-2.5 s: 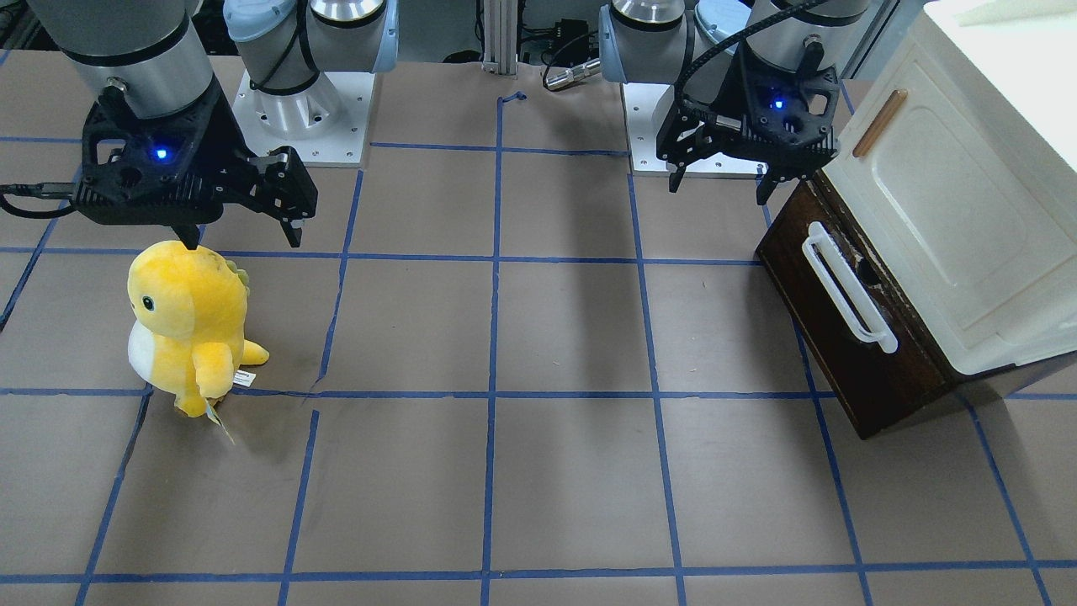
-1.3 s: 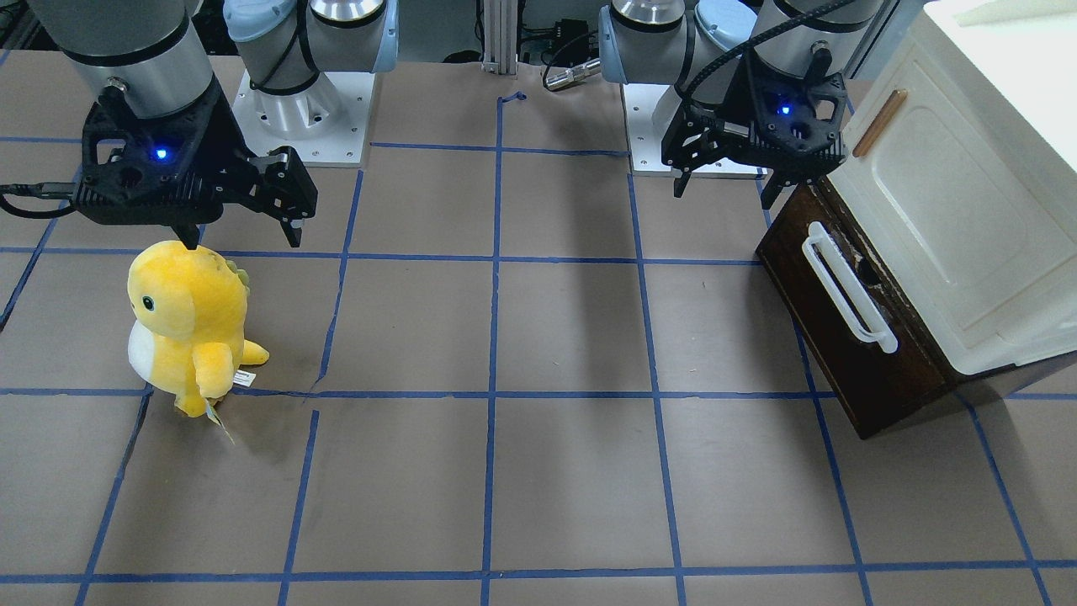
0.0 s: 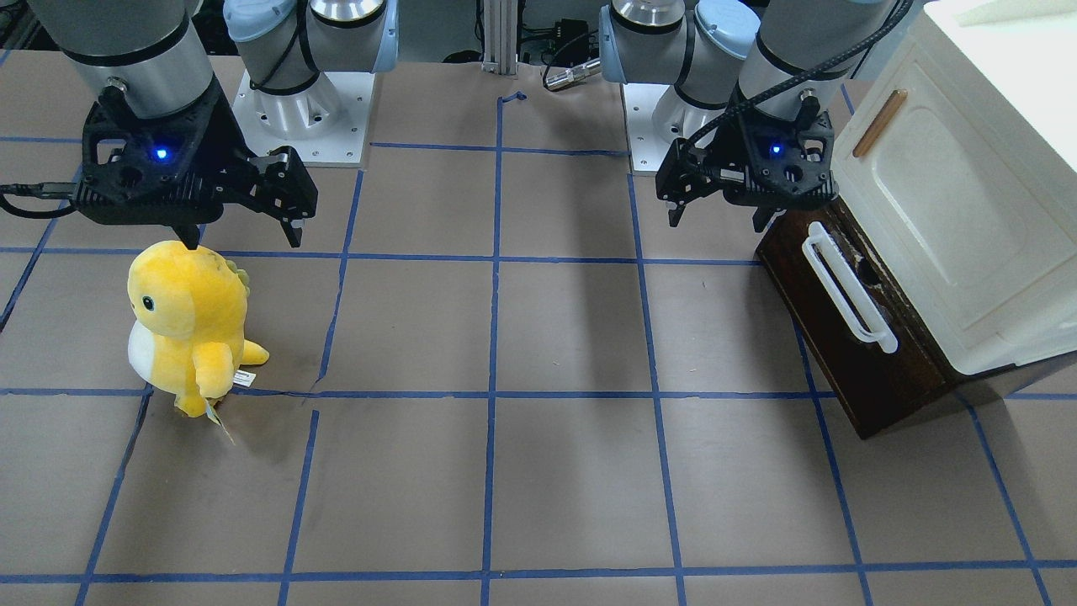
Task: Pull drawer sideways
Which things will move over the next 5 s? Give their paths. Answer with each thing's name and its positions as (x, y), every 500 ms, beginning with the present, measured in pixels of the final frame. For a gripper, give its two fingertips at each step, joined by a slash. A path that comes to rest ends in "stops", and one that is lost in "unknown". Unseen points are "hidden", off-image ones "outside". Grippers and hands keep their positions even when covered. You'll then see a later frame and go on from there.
robot's left gripper: (752, 227)/(676, 224) (766, 258)/(693, 269) (774, 282)/(706, 306) (803, 292)/(738, 319) (815, 291)/(758, 328) (839, 288)/(787, 332) (837, 283)/(788, 328) (841, 285)/(794, 325) (849, 290)/(802, 326) (846, 291)/(803, 323) (841, 289)/(805, 317)

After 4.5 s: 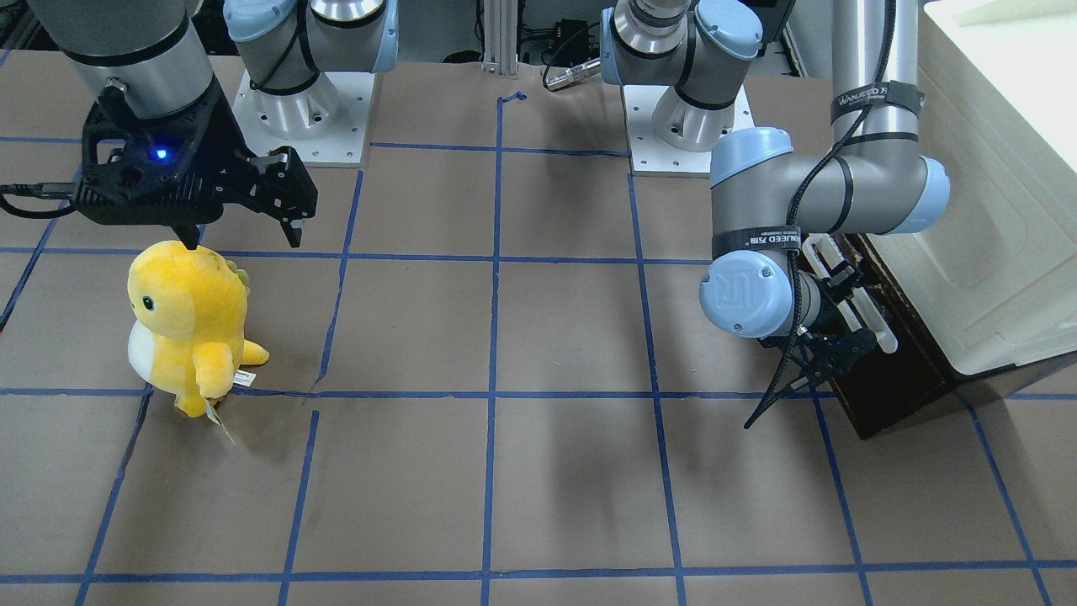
robot's left gripper: (846, 291)/(803, 323) (841, 289)/(805, 317) (842, 288)/(805, 316) (844, 287)/(807, 315) (847, 287)/(811, 315) (846, 288)/(814, 313) (844, 289)/(816, 311) (843, 290)/(818, 309) (844, 288)/(819, 307) (846, 286)/(823, 304) (850, 288)/(834, 300)

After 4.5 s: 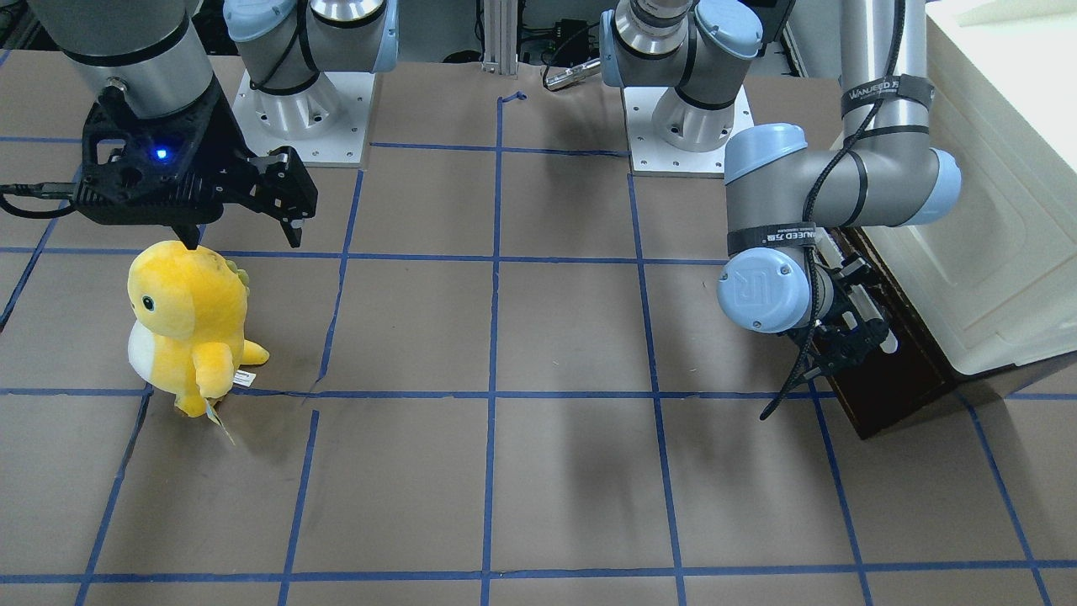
dark wooden drawer with white handle: (919, 279) (919, 279) (919, 279) (917, 280) (911, 283) (904, 285) (895, 288) (885, 291) (878, 294) (870, 297) (863, 299)
robot's left gripper: (845, 286)/(822, 304) (849, 288)/(833, 300) (849, 290)/(836, 301) (843, 294)/(833, 302) (838, 296)/(828, 304) (830, 299)/(820, 306) (822, 301)/(812, 309) (813, 304)/(803, 312) (804, 306)/(794, 314) (796, 310)/(786, 317) (792, 311)/(782, 318)

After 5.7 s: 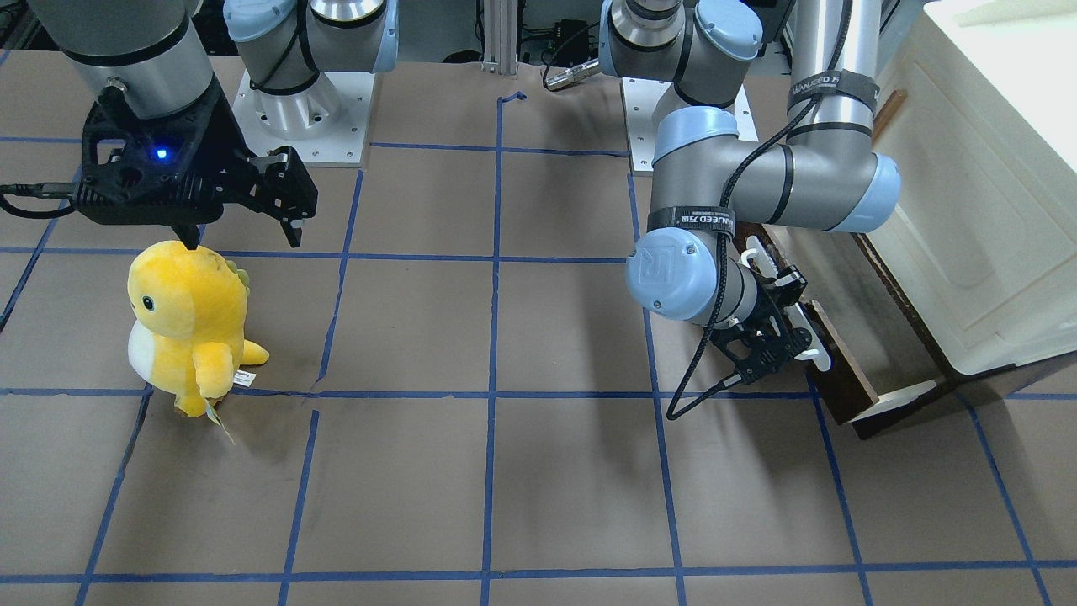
dark wooden drawer with white handle: (855, 301) (847, 304) (838, 307) (830, 310) (824, 311) stops
robot's left gripper: (782, 312)/(772, 319) (775, 314)/(765, 321) (764, 319)/(754, 326) (756, 324)/(746, 331) (751, 326)/(741, 332) (753, 324)/(735, 336) (744, 313)/(686, 349) (720, 286)/(653, 317) (744, 247)/(667, 264) (801, 225)/(718, 230) (821, 226)/(741, 221)

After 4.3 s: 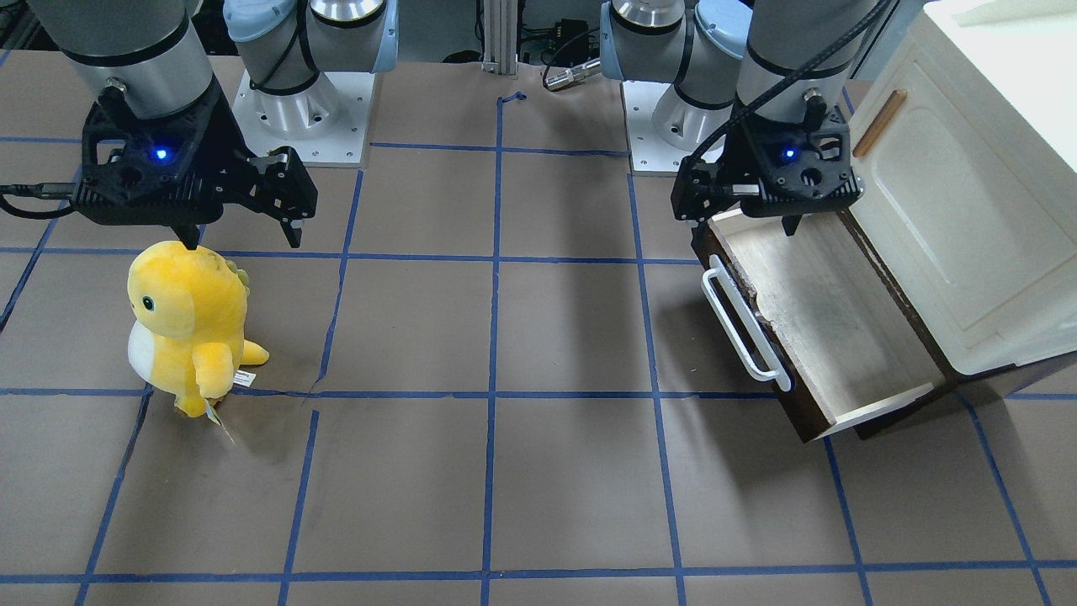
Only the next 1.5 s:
robot's left gripper: (781, 232)/(699, 241) (820, 226)/(738, 223) (812, 225)/(733, 218) (803, 227)/(725, 222)

